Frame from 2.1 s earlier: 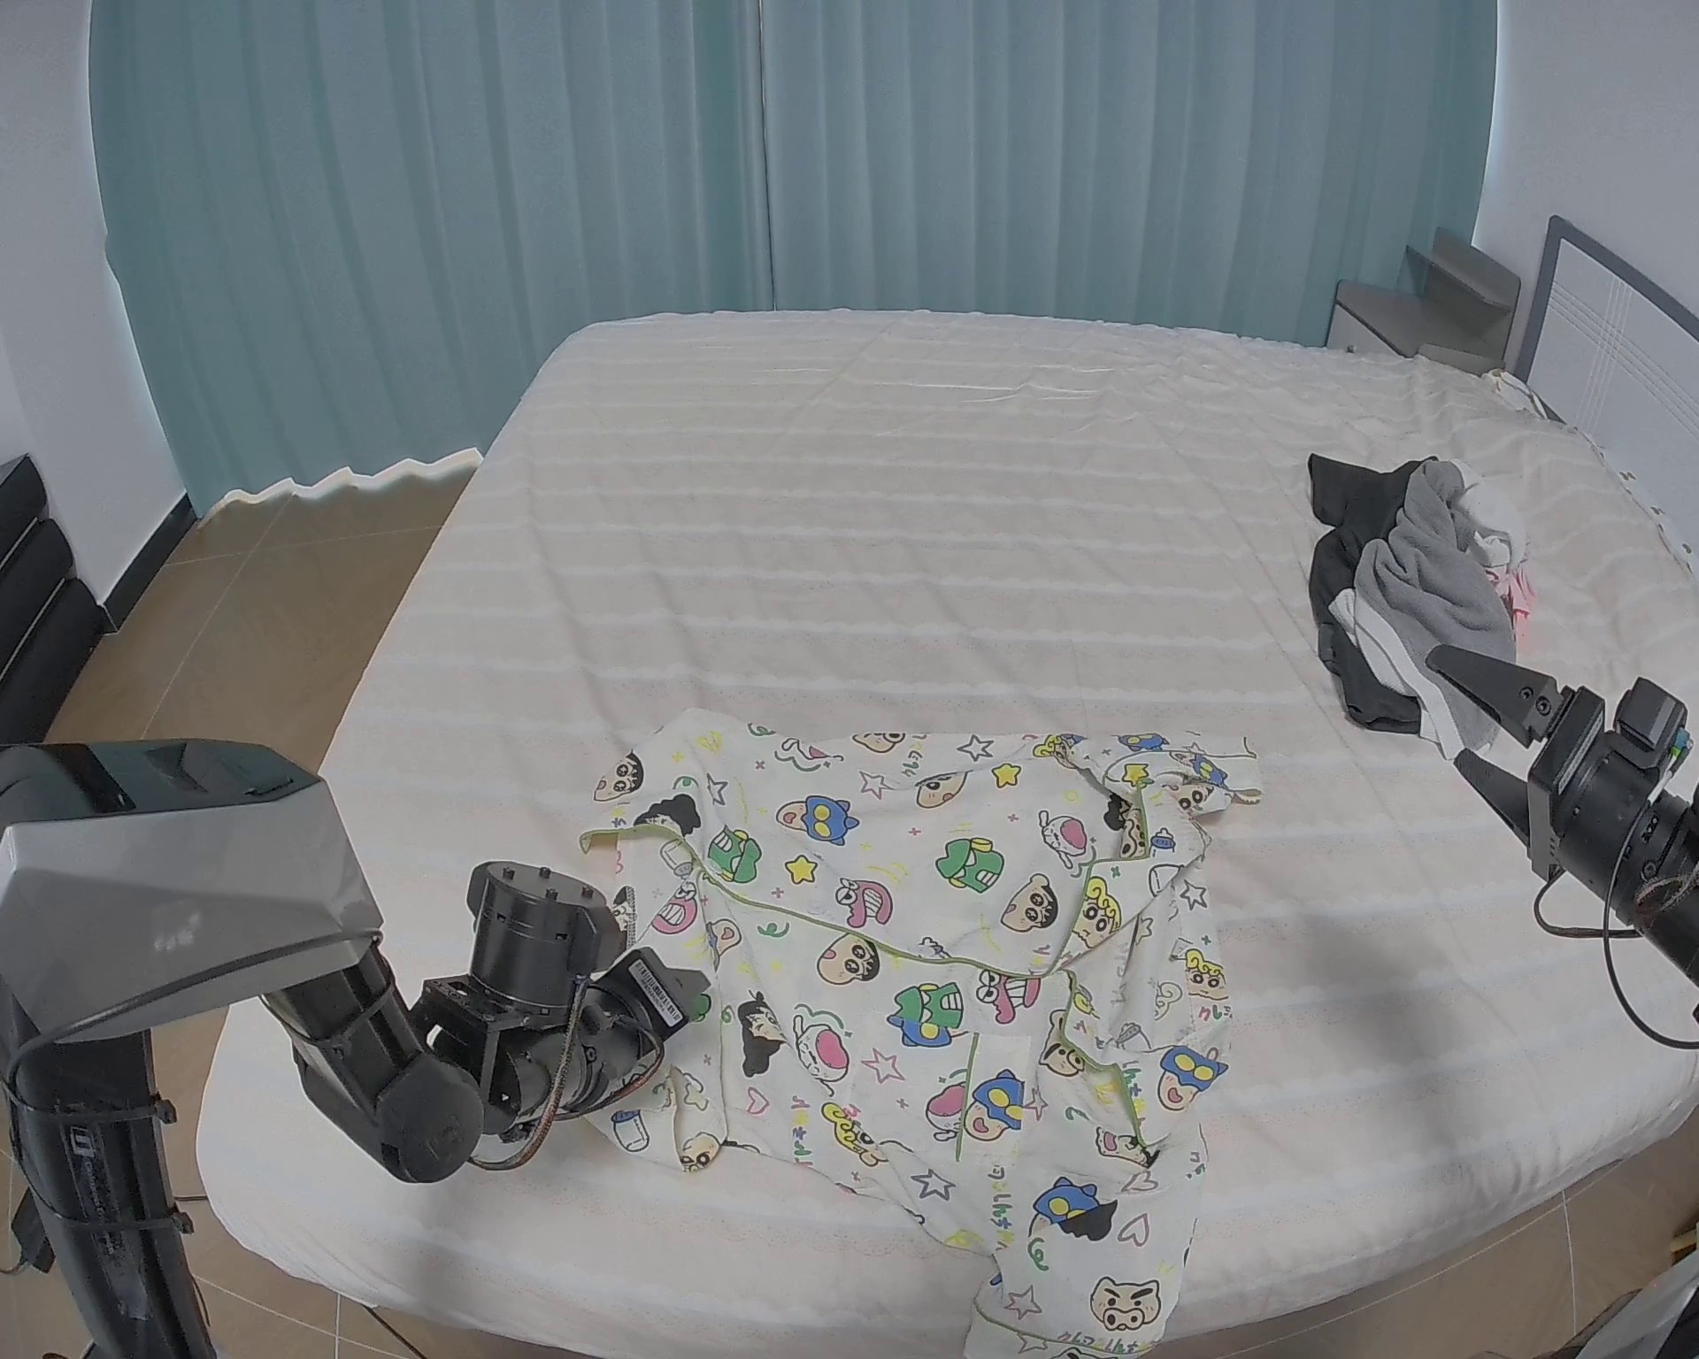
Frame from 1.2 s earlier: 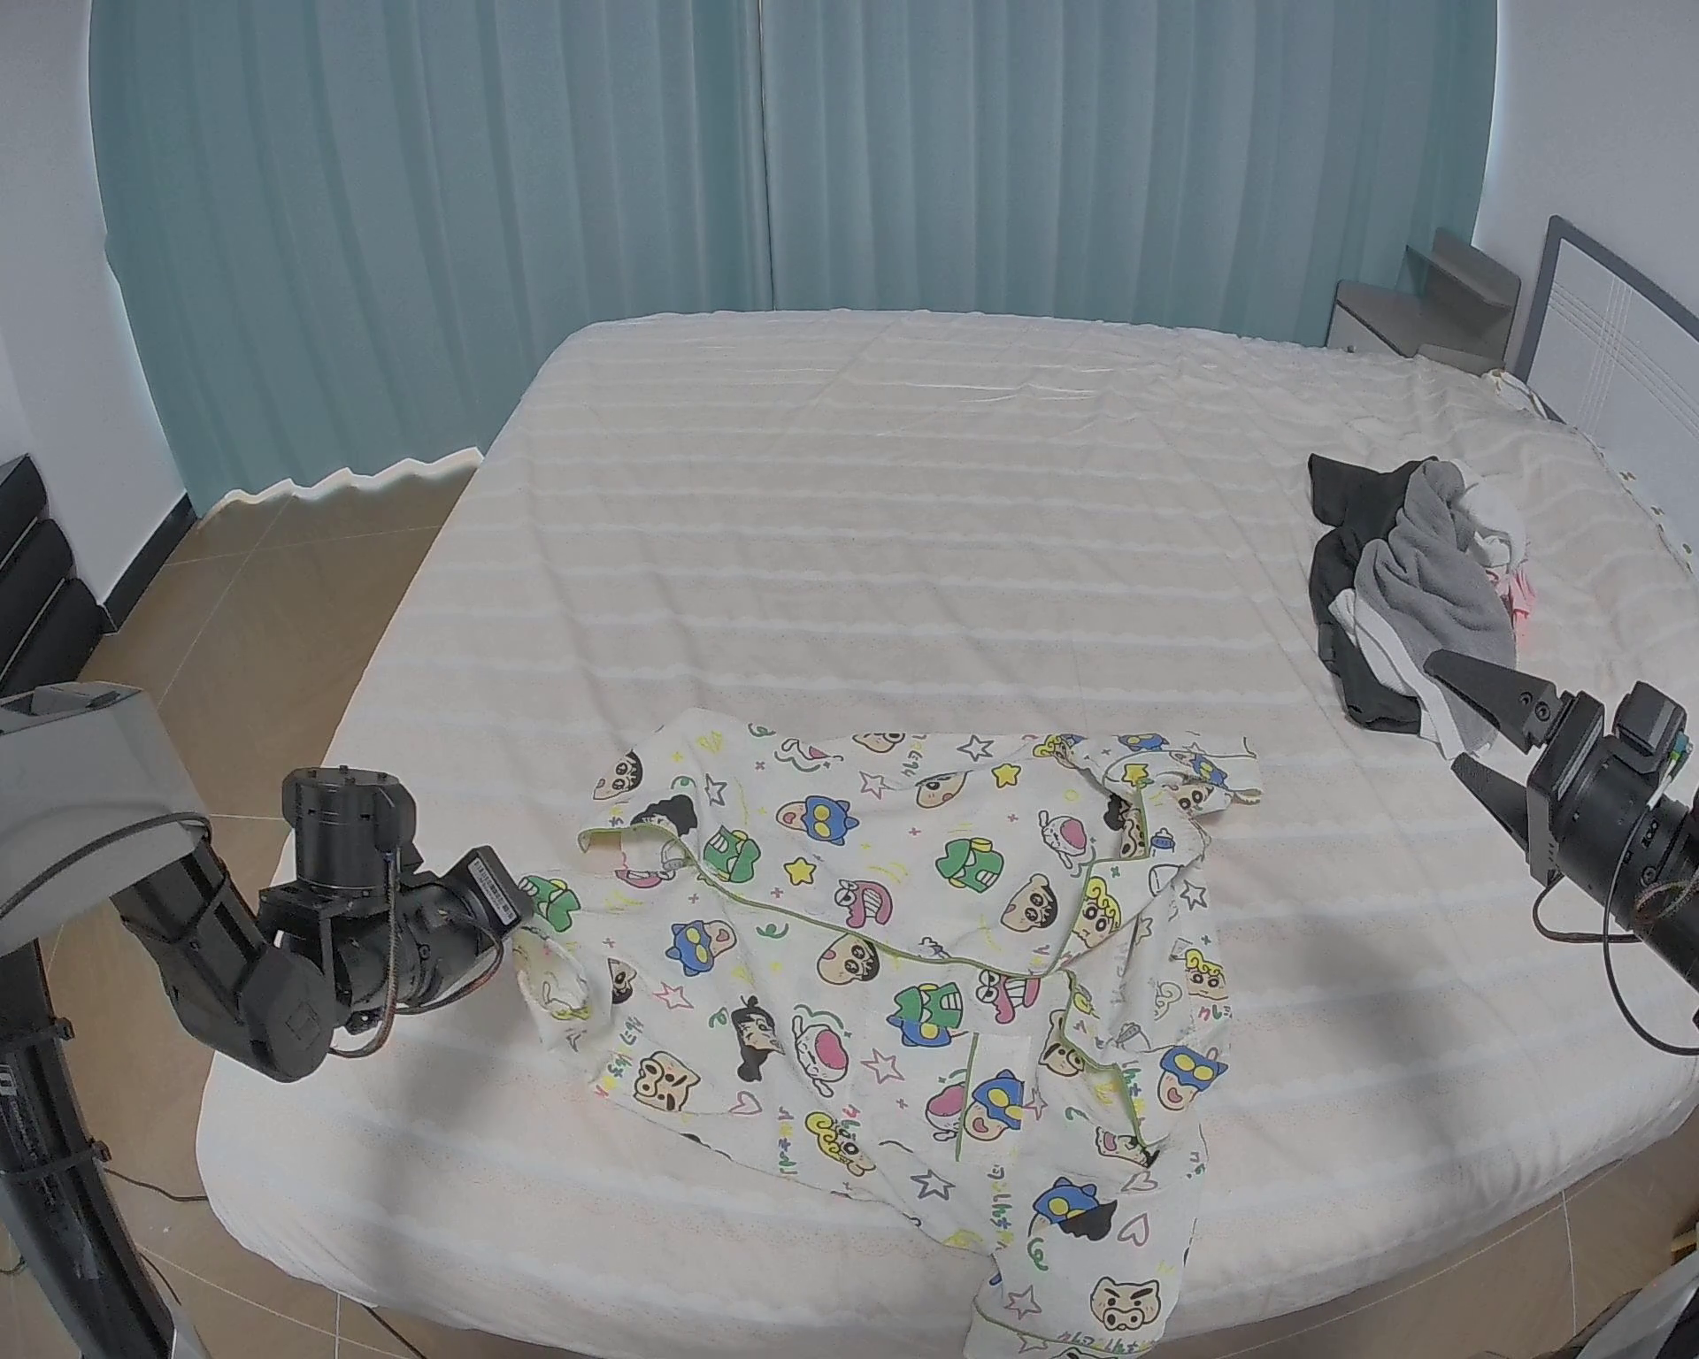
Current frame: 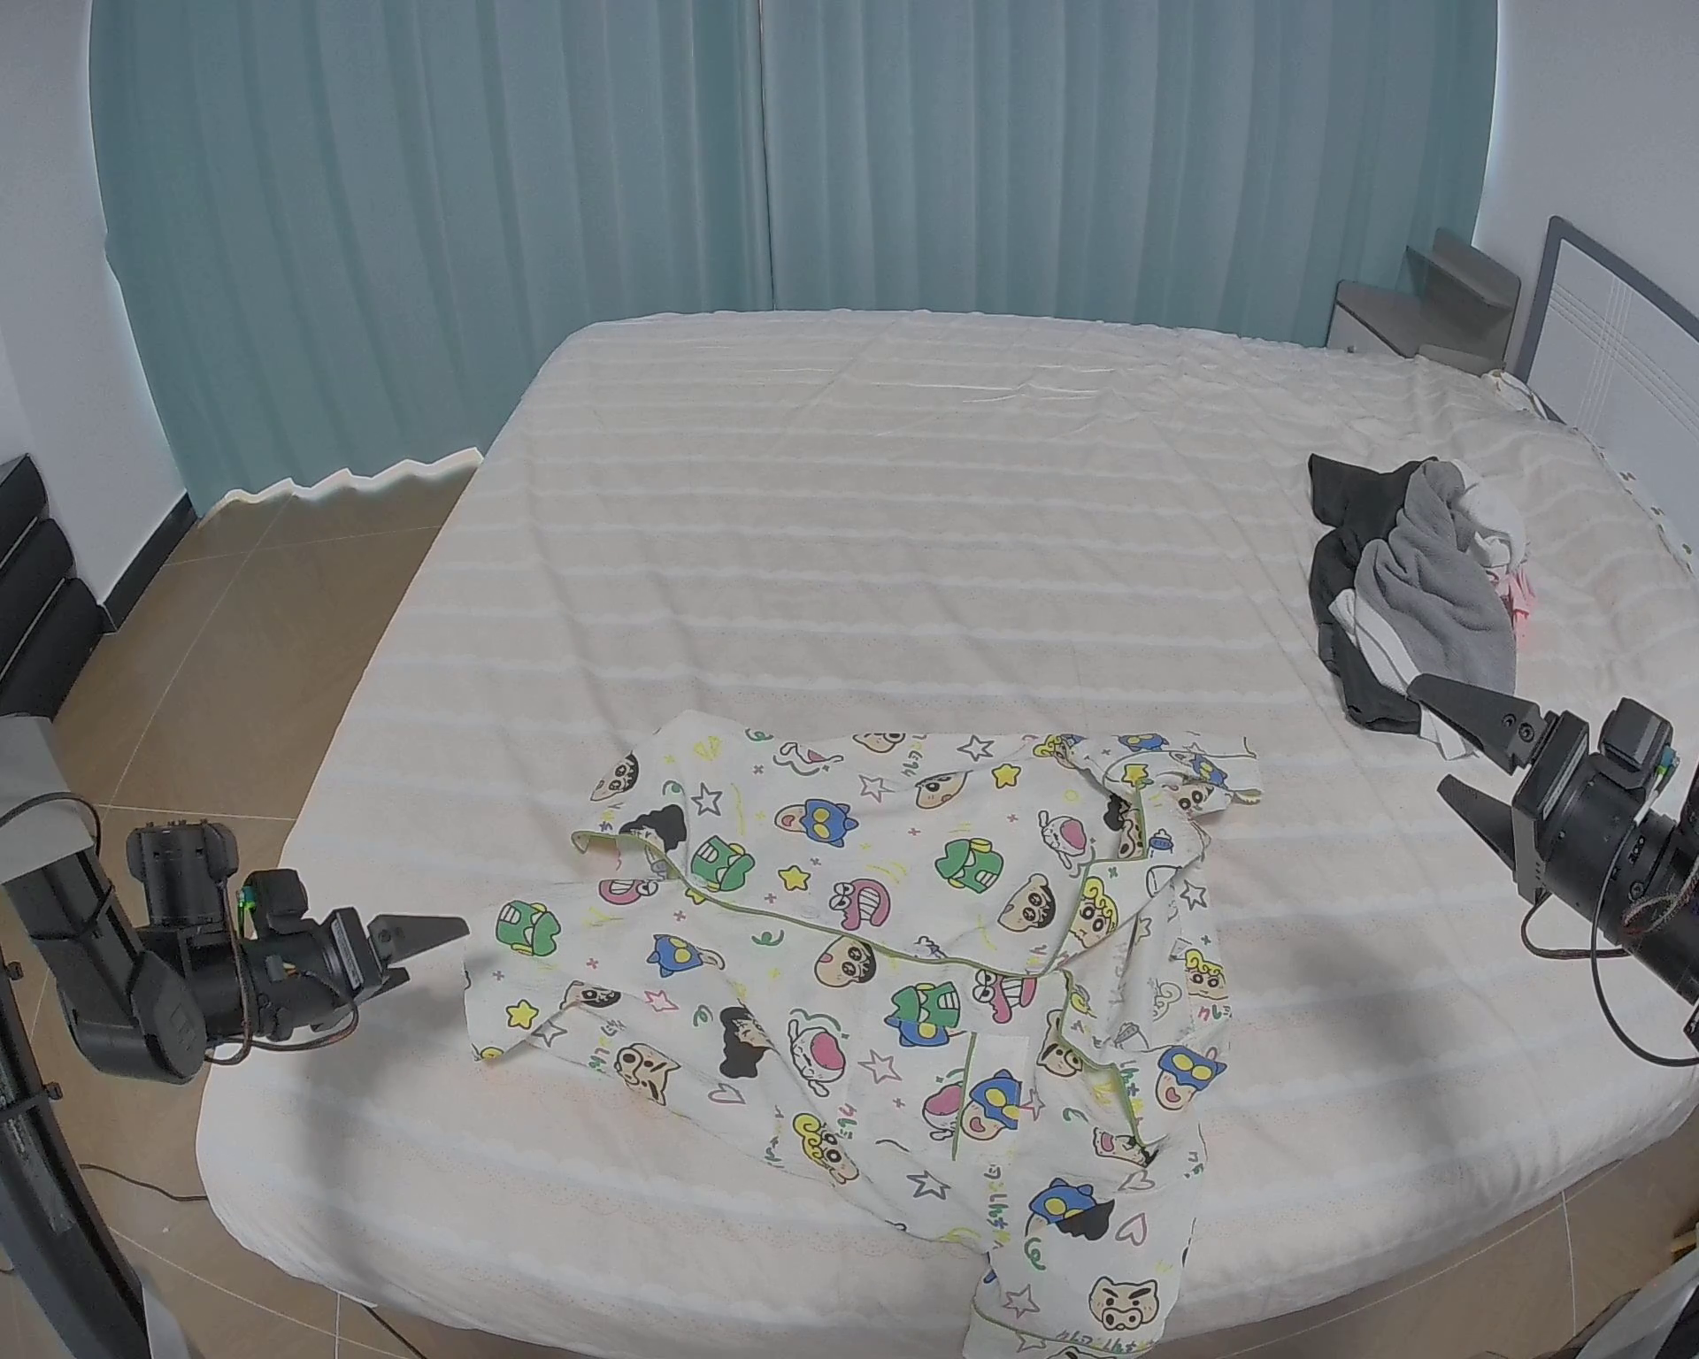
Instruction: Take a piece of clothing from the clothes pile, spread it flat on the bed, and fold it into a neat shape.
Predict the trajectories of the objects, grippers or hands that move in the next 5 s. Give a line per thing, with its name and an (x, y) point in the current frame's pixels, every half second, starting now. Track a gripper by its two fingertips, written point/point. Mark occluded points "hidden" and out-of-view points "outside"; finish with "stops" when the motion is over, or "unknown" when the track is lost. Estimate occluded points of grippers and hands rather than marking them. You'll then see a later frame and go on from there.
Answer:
robot's left gripper: (400, 968)/(454, 922) (418, 1008)/(485, 1056) (478, 1036)/(544, 1098) (511, 1035)/(536, 1054) (505, 1069)/(508, 1070) (469, 1081)/(472, 1082) (433, 1126)/(435, 1127) (399, 1098)/(401, 1099) (382, 1104)/(384, 1104) (382, 1158)/(384, 1159) (389, 1178)/(390, 1178)
robot's right gripper: (1421, 671)/(1447, 769) (1416, 678)/(1442, 775) (1415, 678)/(1441, 776) (1409, 687)/(1435, 783) (1402, 695)/(1428, 790) (1397, 702)/(1424, 796) (1395, 705)/(1422, 798) (1341, 788)/(1387, 865) (1241, 890)/(1301, 953) (1169, 910)/(1232, 961) (1161, 934)/(1179, 947)

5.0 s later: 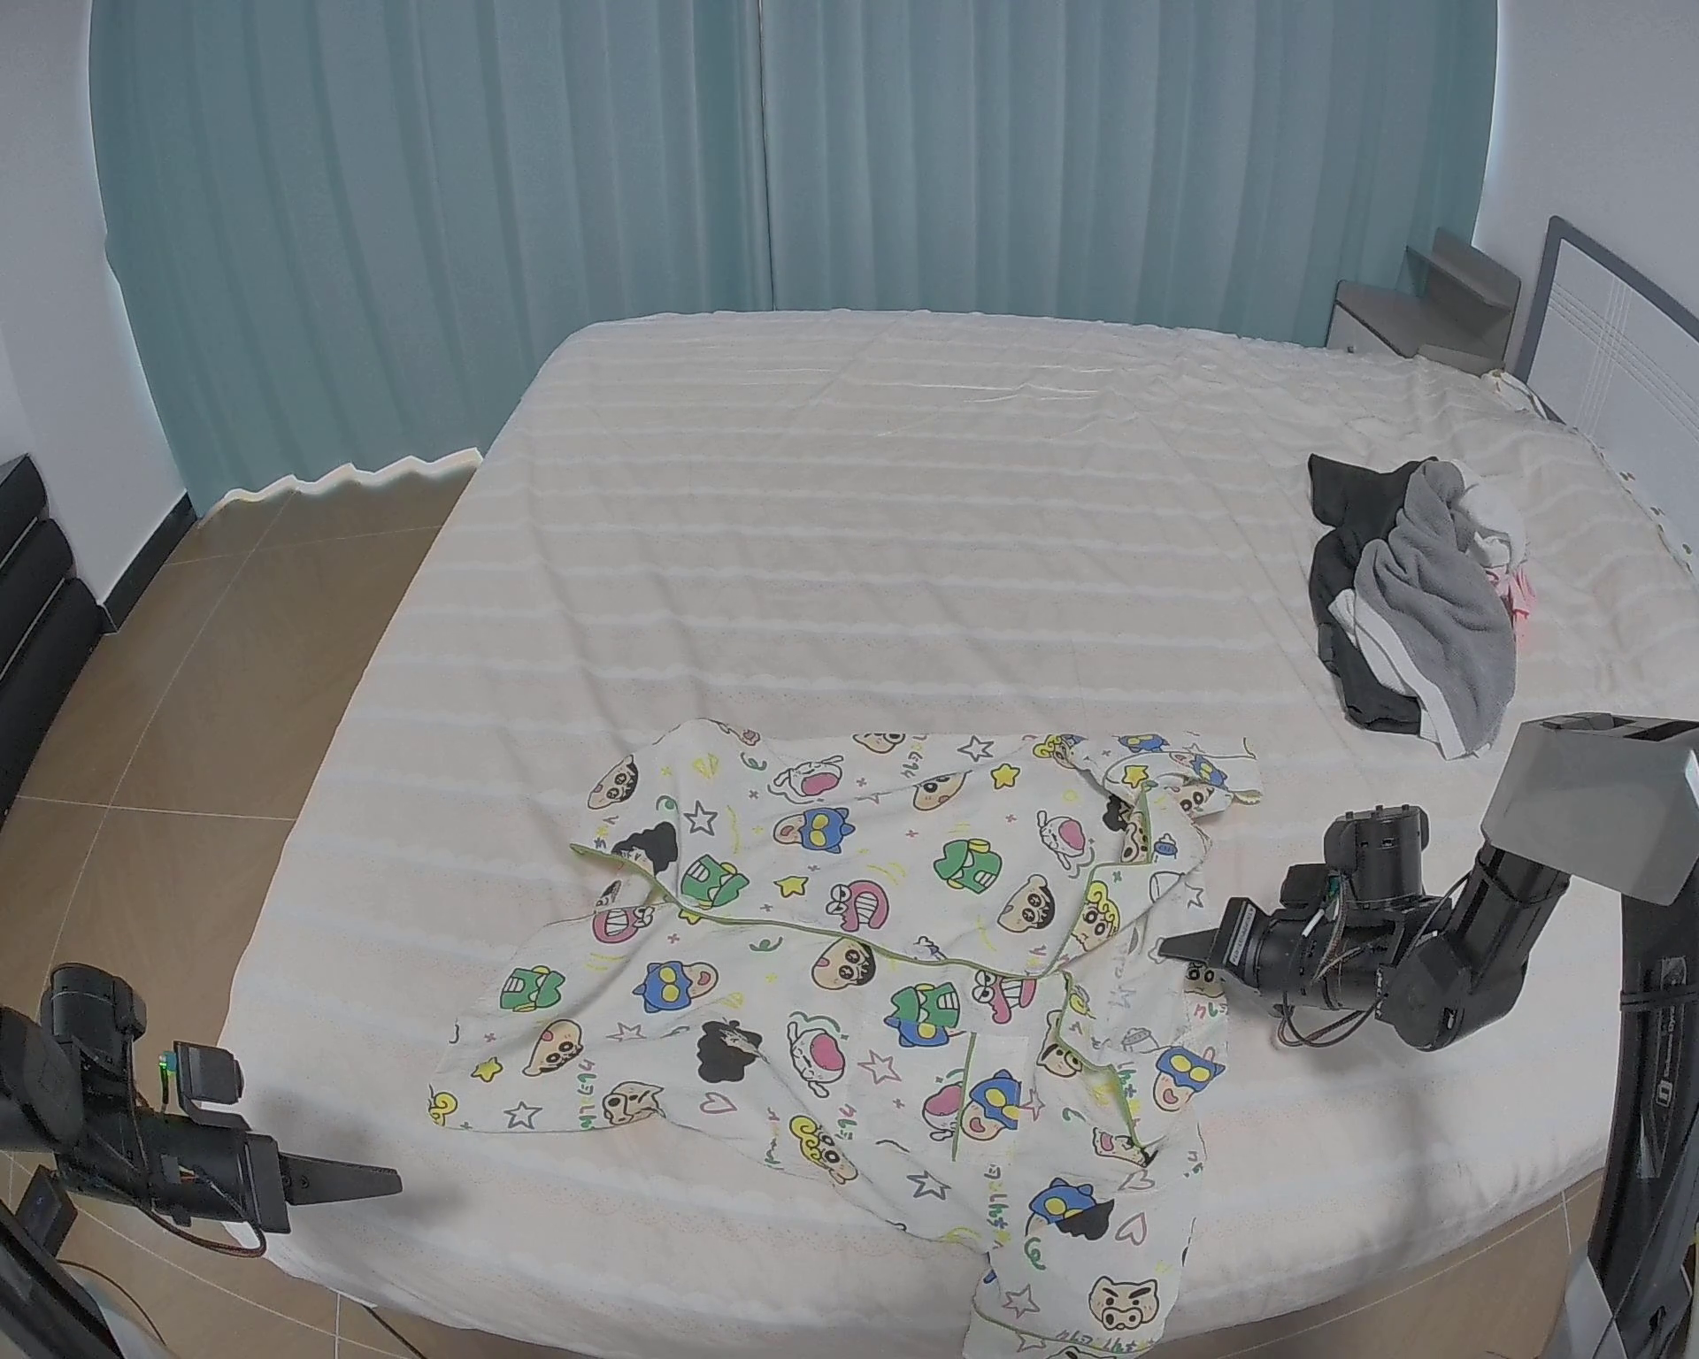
cartoon-print pajama shirt: (897, 987) (905, 985) (924, 979) stops
robot's left gripper: (389, 1178)/(390, 1178) (392, 1187)/(394, 1187) (391, 1189)/(393, 1190) (392, 1182)/(394, 1183) (401, 988)/(403, 989) (478, 773)/(482, 771) (590, 777)/(671, 701) (592, 792)/(666, 714) (579, 833)/(643, 743) (606, 799)/(610, 792) (575, 773)/(577, 769)
robot's right gripper: (1161, 934)/(1179, 947) (1229, 925)/(1233, 929) (1296, 913)/(1300, 916) (1283, 884)/(1336, 938) (1287, 877)/(1338, 946) (1266, 871)/(1319, 939) (1254, 882)/(1309, 948) stops

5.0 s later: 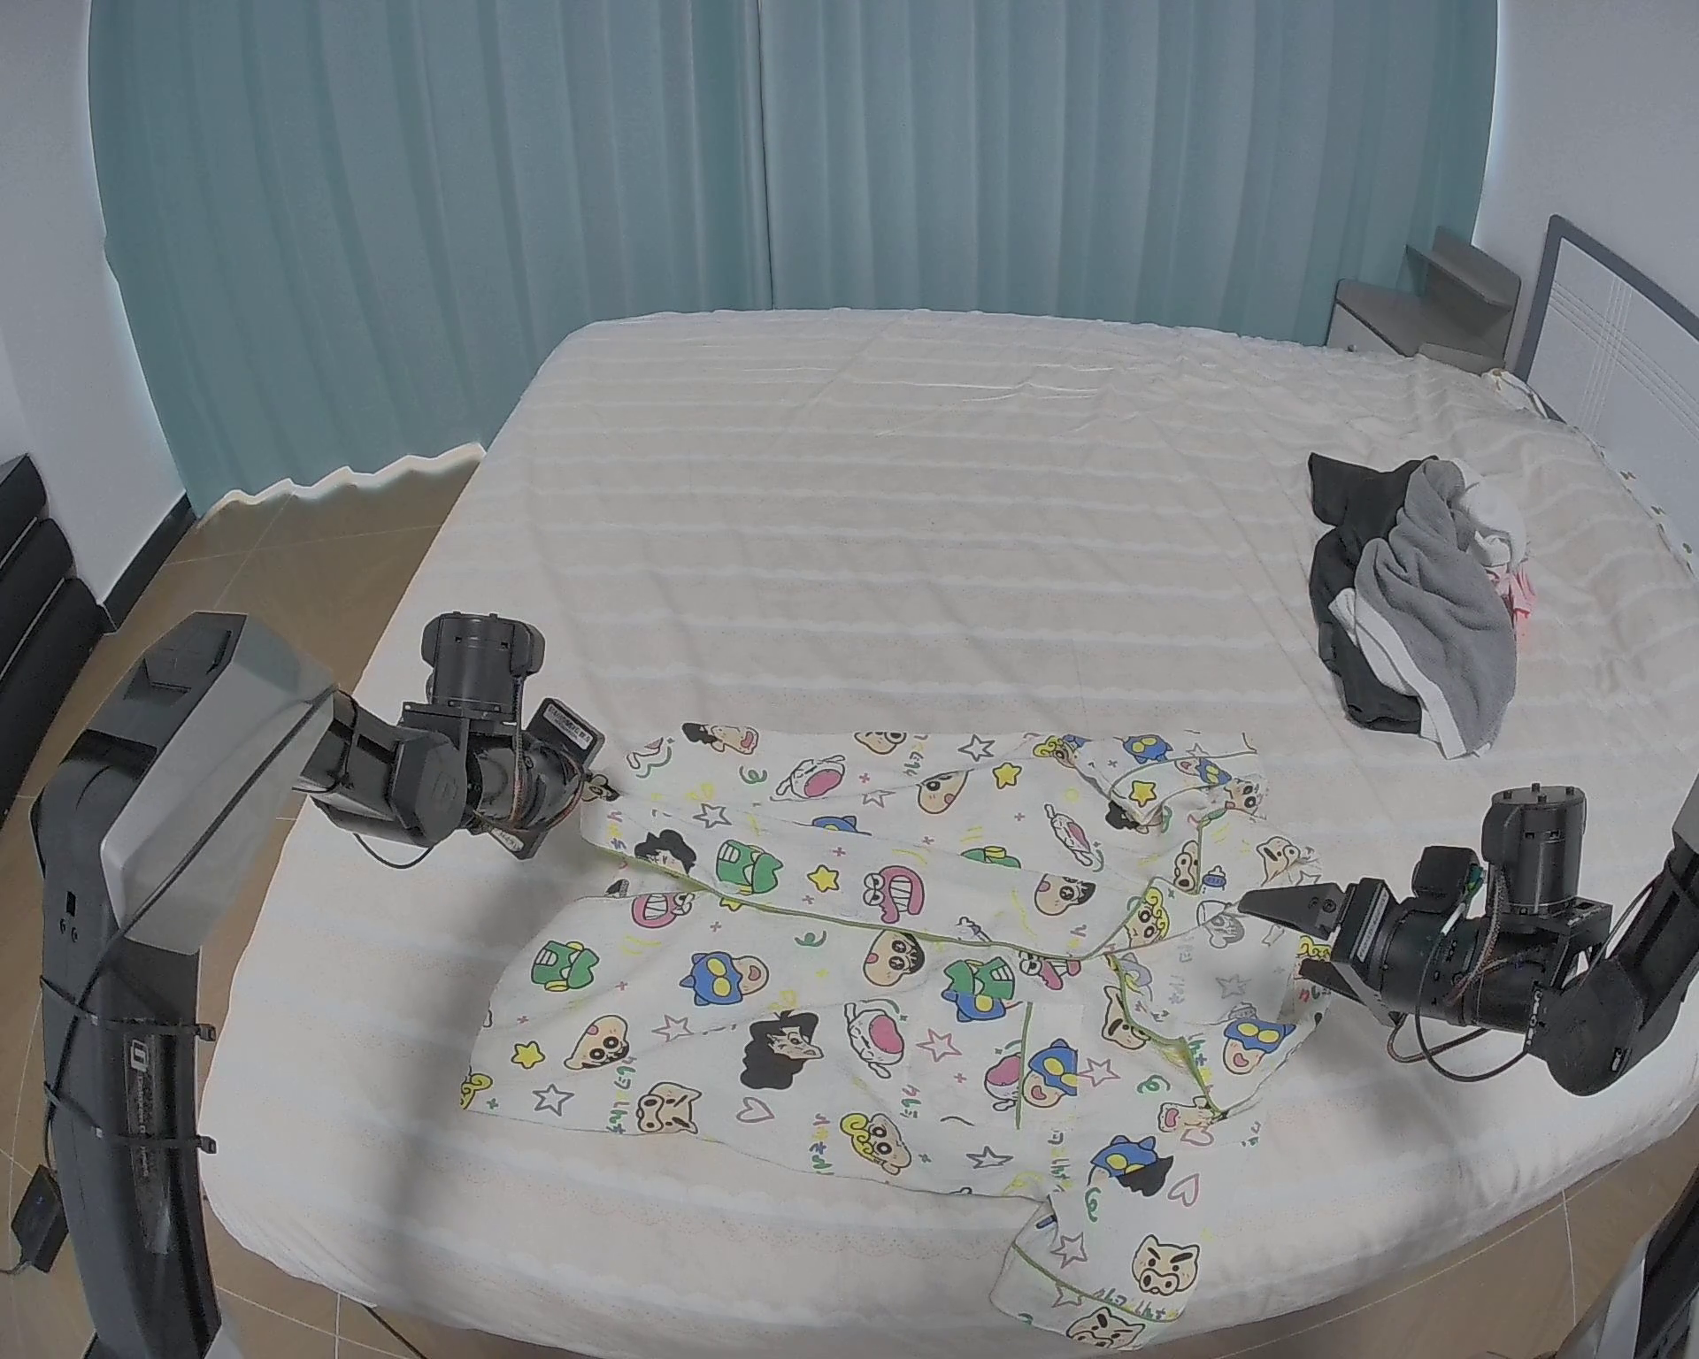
robot's left gripper: (575, 773)/(577, 769) (541, 779)/(543, 775) (521, 792)/(561, 734) (531, 784)/(589, 690) (527, 814)/(582, 721) (587, 806)/(624, 701) (603, 754)/(604, 749) (566, 663)/(567, 659) (557, 751)/(595, 677) (494, 845)/(542, 744) (499, 982)/(557, 872)
robot's right gripper: (1245, 890)/(1302, 953) (1245, 888)/(1302, 951) (1247, 886)/(1303, 949) (1245, 888)/(1302, 950) (1230, 897)/(1291, 956) (1224, 901)/(1286, 959) (1216, 911)/(1279, 968) (1216, 911)/(1279, 968) (1217, 913)/(1279, 969) (1213, 944)/(1281, 992) (1192, 989)/(1266, 1024)

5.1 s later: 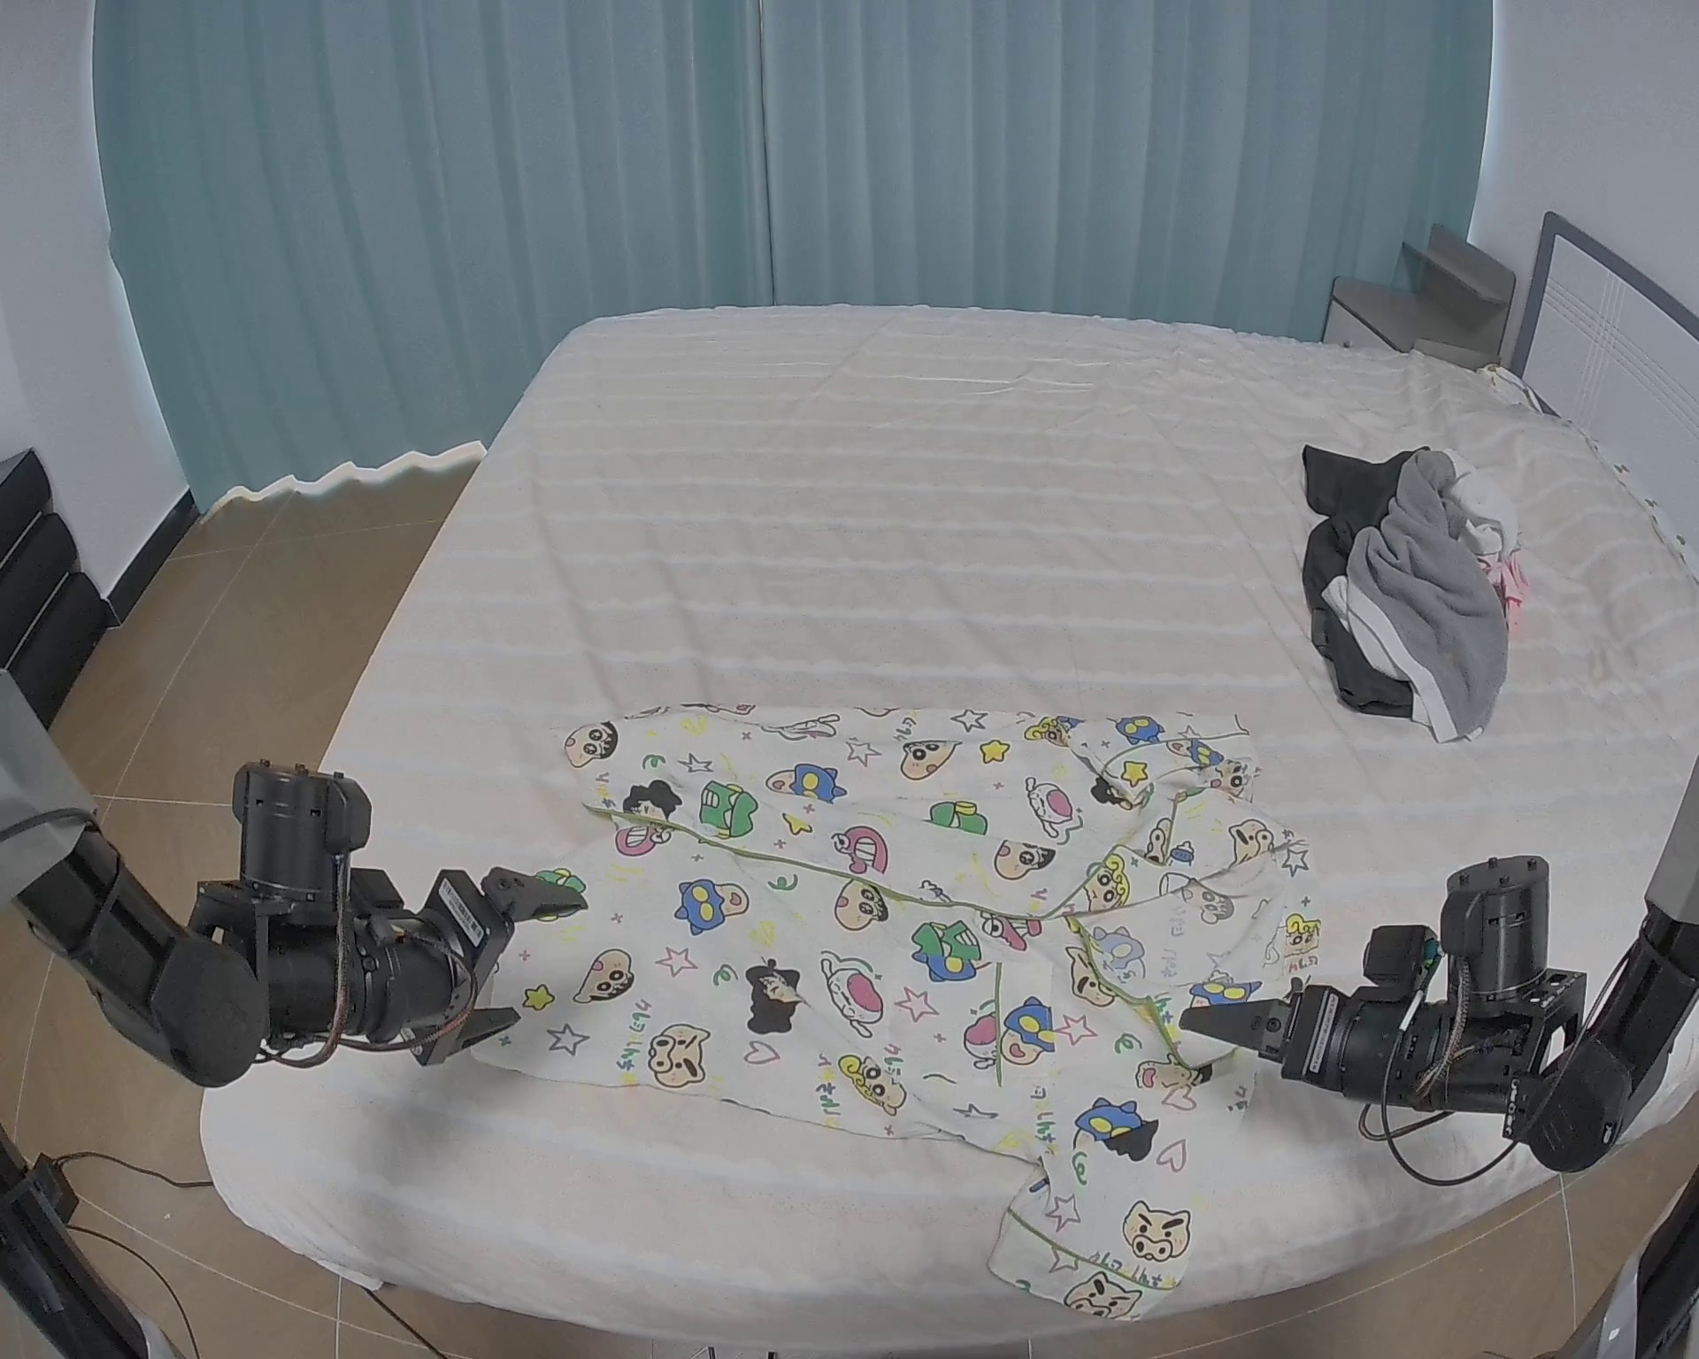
cartoon-print pajama shirt: (913, 940) (913, 892) (913, 873) (912, 873) (906, 876) (903, 882) (903, 887) (907, 908) (914, 935) (916, 948) (917, 970)
robot's left gripper: (511, 1007)/(571, 898) (494, 1007)/(560, 905) (534, 987)/(600, 893) (554, 939)/(557, 935) (511, 960)/(514, 956) (497, 987)/(500, 983) (497, 998)/(501, 994) (497, 1051)/(501, 1048) (528, 1128)/(532, 1125) (533, 1161)/(537, 1159) (473, 1142)/(568, 1071)
robot's right gripper: (1186, 1004)/(1261, 1035) (1177, 1024)/(1256, 1050) (1170, 1032)/(1250, 1057) (1165, 1052)/(1247, 1074) (1135, 1054)/(1219, 1073) (1061, 1081)/(1151, 1091) (1124, 1107)/(1129, 1107) (1186, 1117)/(1191, 1118) (1217, 1126)/(1222, 1126) (1242, 1131)/(1246, 1131) (1204, 1115)/(1297, 1116)

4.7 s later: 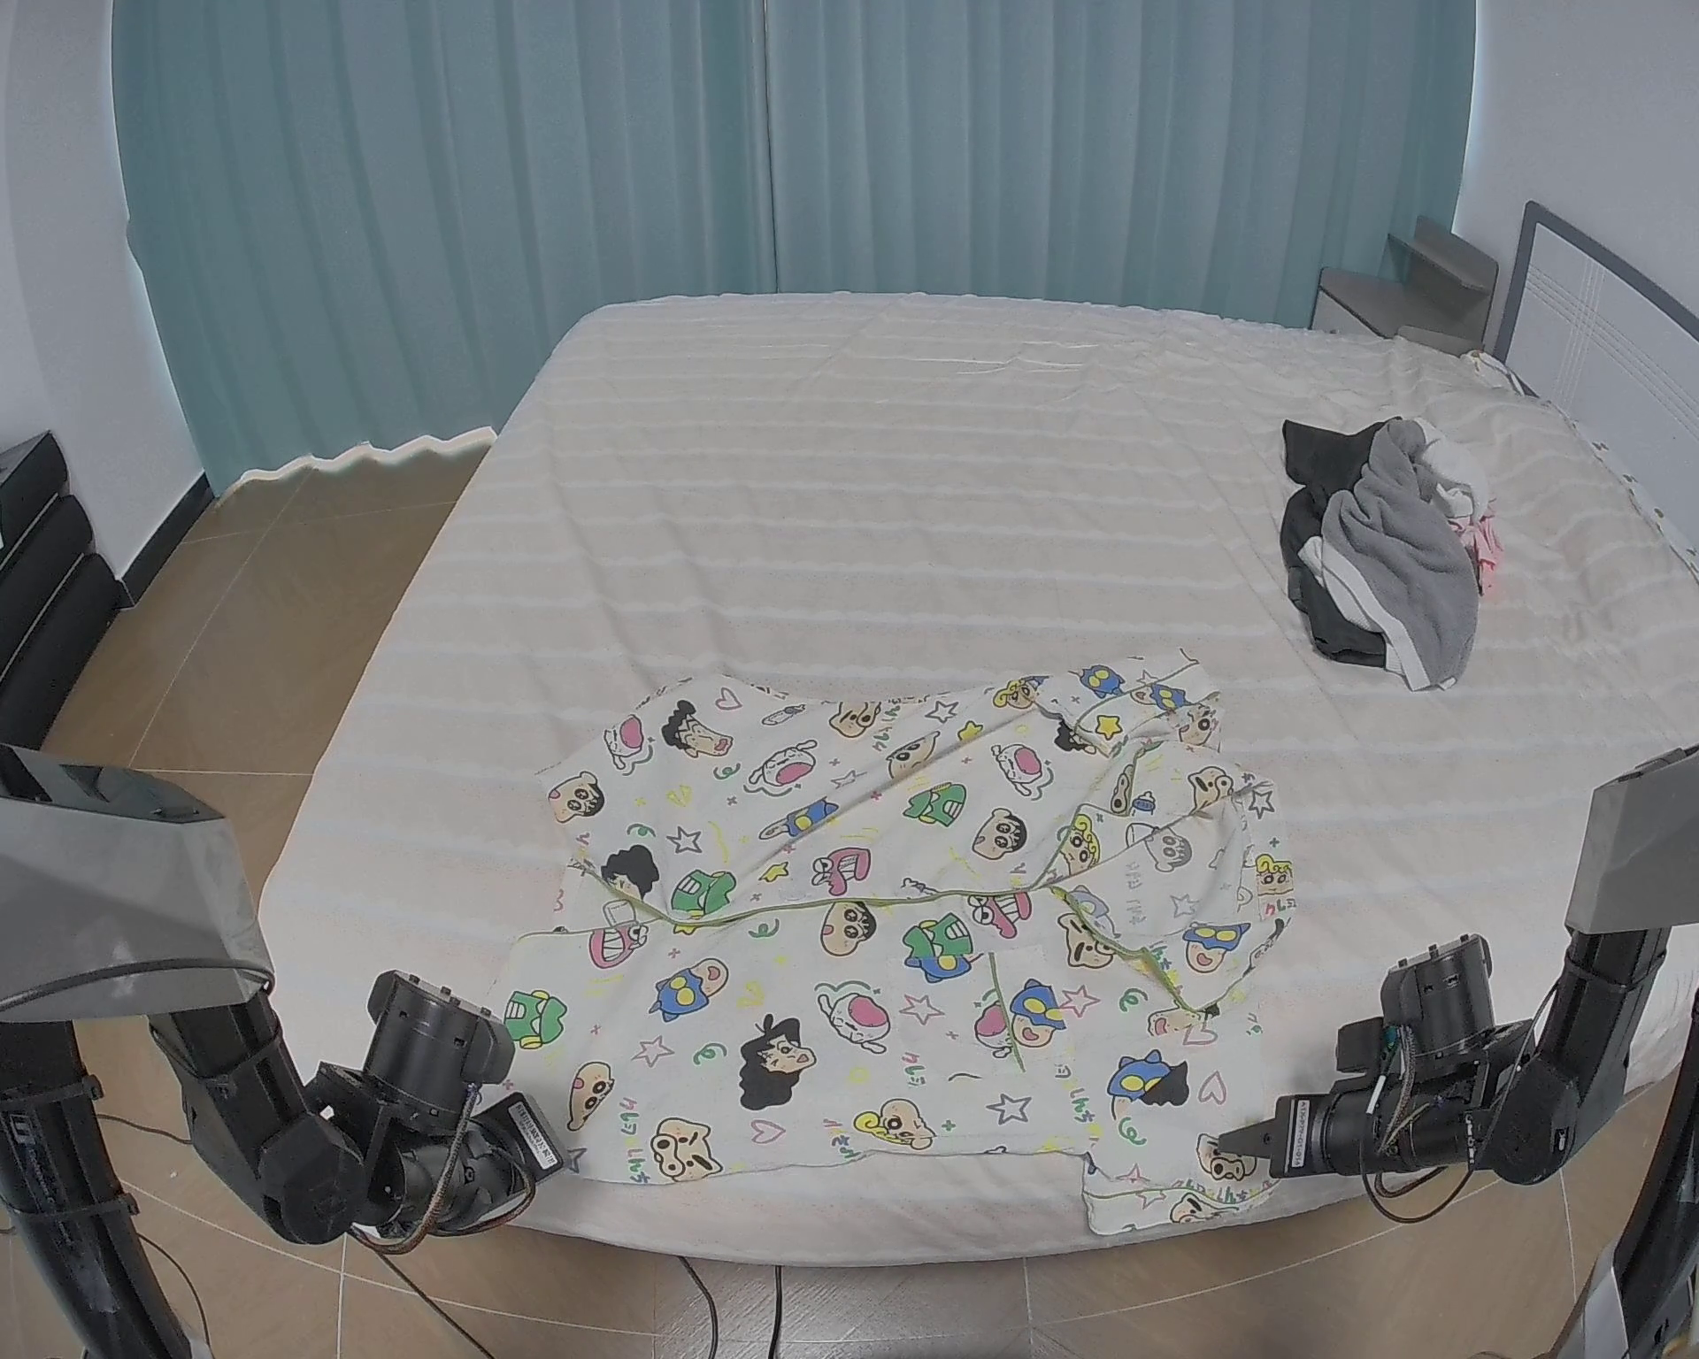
cartoon-print pajama shirt: (916, 950) (917, 984) (918, 1018) (918, 1051) (918, 1077) (918, 1088) (918, 1088) (918, 1124) (920, 1172) (922, 1171) (924, 1157)
robot's left gripper: (522, 1166)/(550, 1150) (469, 1084)/(554, 997) (459, 1025)/(529, 920) (468, 1021)/(516, 899) (469, 1035)/(511, 912) (473, 1054)/(517, 934) (474, 1057)/(518, 937) (466, 1035)/(501, 913) (465, 1039)/(502, 917) (467, 1042)/(505, 921) (475, 1052)/(516, 933)
robot's right gripper: (1223, 1128)/(1266, 1127) (1222, 1061)/(1310, 1075) (1259, 777)/(1328, 851) (1141, 684)/(1207, 787) (1048, 741)/(1115, 834) (1049, 752)/(1115, 843) (1027, 775)/(1098, 870) (1024, 765)/(1090, 861) (1041, 726)/(1108, 818) (1037, 655)/(1110, 737) (1040, 733)/(1129, 801)

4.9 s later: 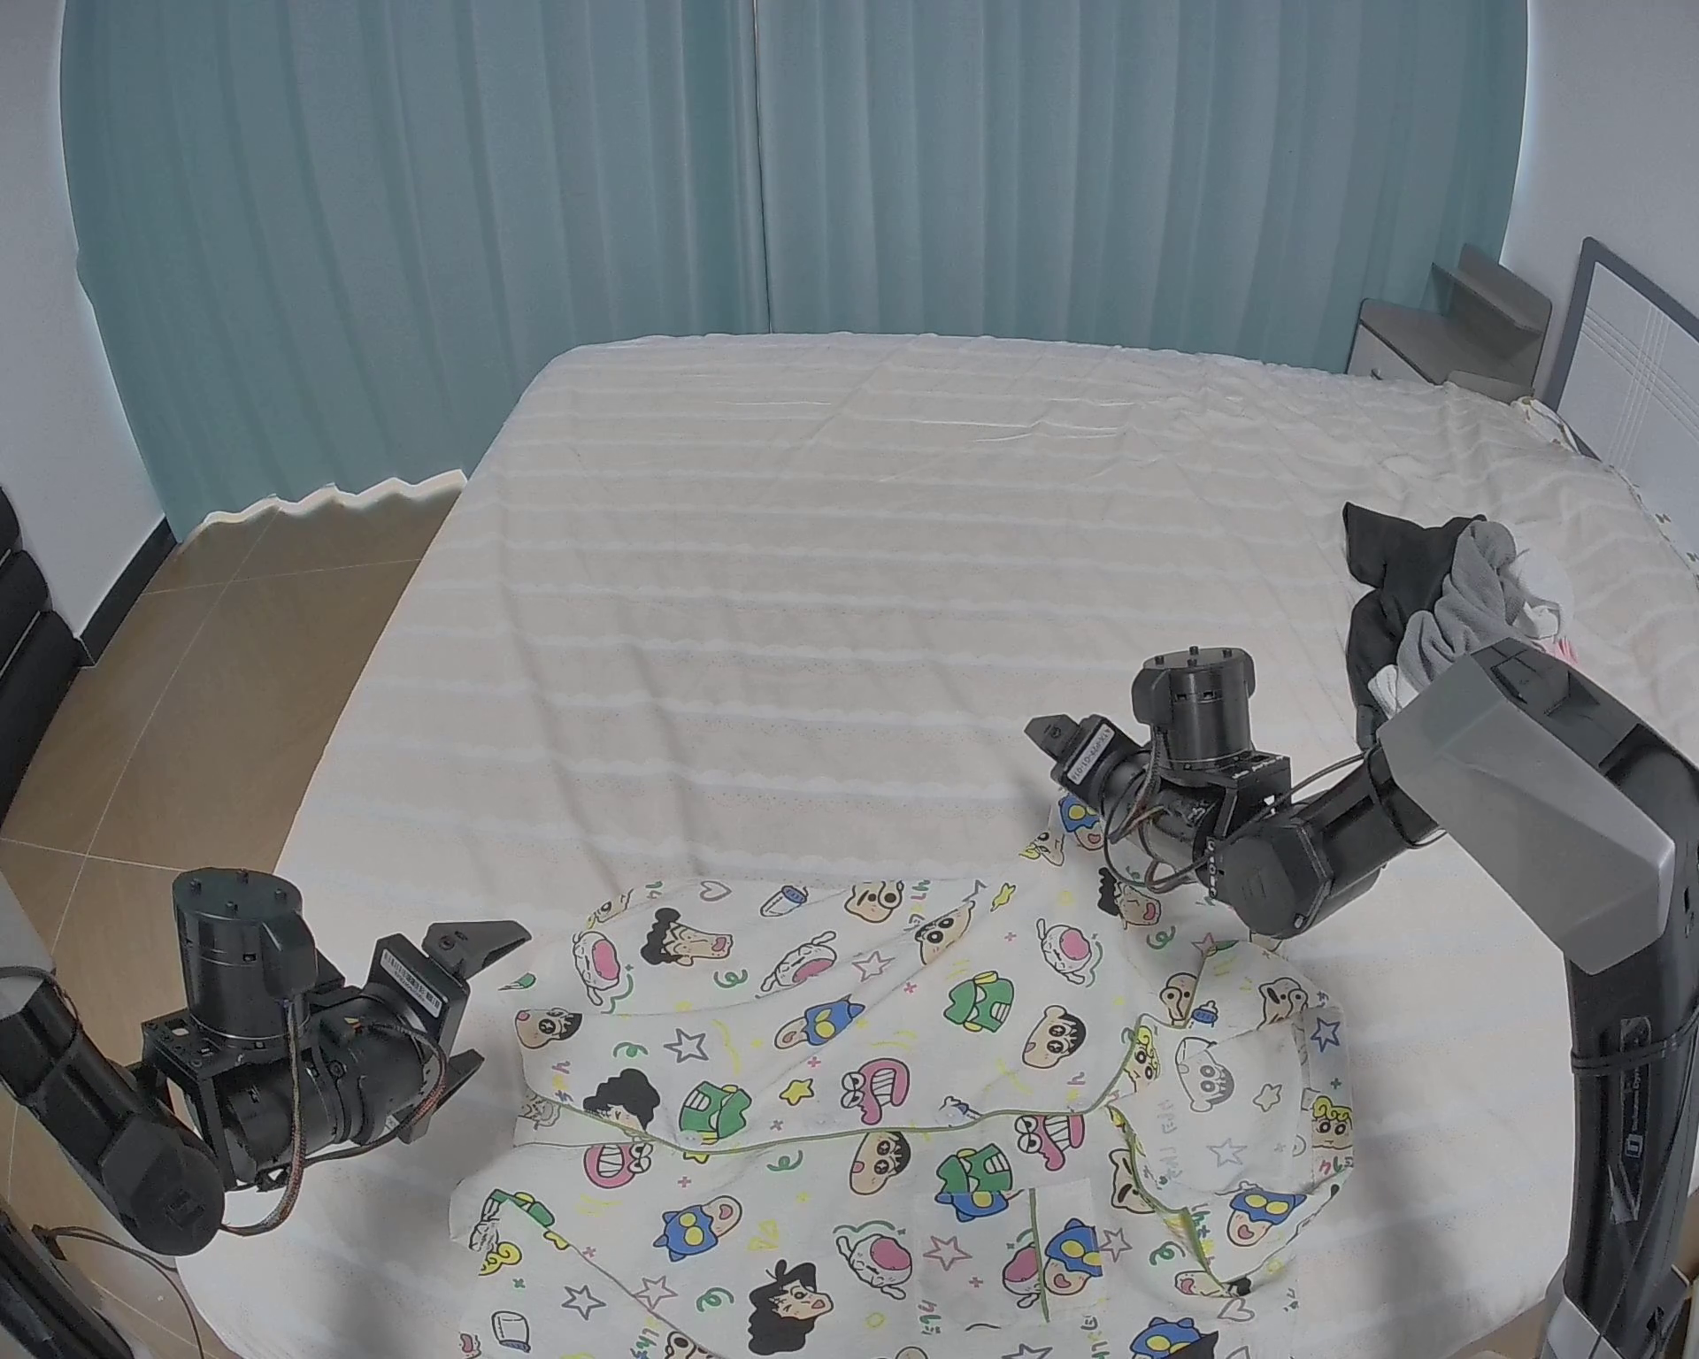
cartoon-print pajama shirt: (924, 1157) (924, 1157) (921, 1112) (921, 1112) (921, 1112) (921, 1111) (921, 1105) (917, 1094) stops
robot's left gripper: (475, 1050)/(514, 931) (477, 1052)/(518, 933) (484, 998)/(525, 878) (477, 877)/(543, 775) (511, 915)/(585, 843) (574, 935)/(624, 888) (576, 873)/(579, 870) (558, 805)/(561, 802) (531, 804)/(553, 784) (491, 864)/(569, 796) (494, 931)/(570, 862)
robot's right gripper: (1034, 716)/(1119, 787) (1072, 776)/(1165, 840) (1122, 801)/(1205, 873) (1143, 804)/(1217, 882) (1126, 824)/(1201, 901) (1126, 829)/(1200, 905) (1123, 834)/(1197, 909) (1120, 837)/(1195, 912) stops

